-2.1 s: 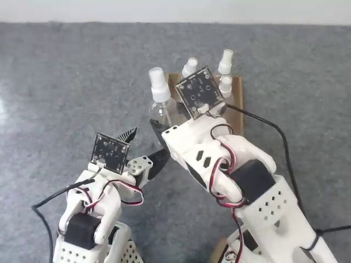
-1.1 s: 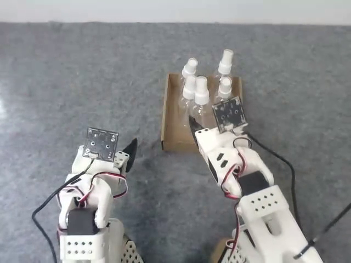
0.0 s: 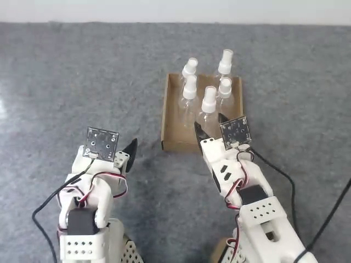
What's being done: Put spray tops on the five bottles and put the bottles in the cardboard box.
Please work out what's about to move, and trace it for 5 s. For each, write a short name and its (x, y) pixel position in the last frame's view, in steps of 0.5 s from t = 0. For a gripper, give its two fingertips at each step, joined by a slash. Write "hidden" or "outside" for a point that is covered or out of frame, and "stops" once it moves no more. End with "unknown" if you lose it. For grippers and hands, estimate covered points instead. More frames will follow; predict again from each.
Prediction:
clear spray bottle with white top: (208, 116) (207, 117) (207, 117) (207, 118) (210, 119) (208, 119) (212, 123) (212, 121) (211, 121) stops
right gripper: (195, 122)/(219, 113) (195, 122)/(219, 114) (194, 123)/(218, 114) (195, 124)/(218, 116) (197, 127)/(221, 118) (196, 127)/(219, 118) (197, 127)/(227, 117) (198, 127)/(227, 115) (197, 124)/(226, 113) (192, 121)/(222, 111) (191, 115)/(222, 106)

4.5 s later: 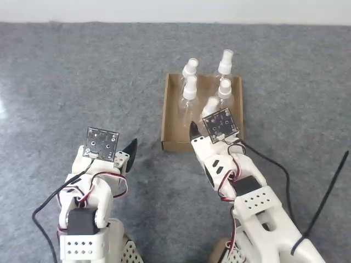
left gripper: (105, 135)/(137, 138) (105, 135)/(137, 138) (105, 136)/(137, 139) (104, 139)/(134, 143) (84, 145)/(97, 145) (89, 148)/(100, 147) (92, 152)/(101, 152) (94, 157)/(102, 157) (96, 159)/(103, 160) stops
right gripper: (192, 121)/(222, 111) (191, 115)/(222, 106) (190, 98)/(222, 91) (231, 116)/(262, 114) (247, 156)/(257, 153) (254, 165)/(263, 163) (254, 172)/(262, 170) (254, 178)/(261, 176) (253, 182)/(261, 180) stops

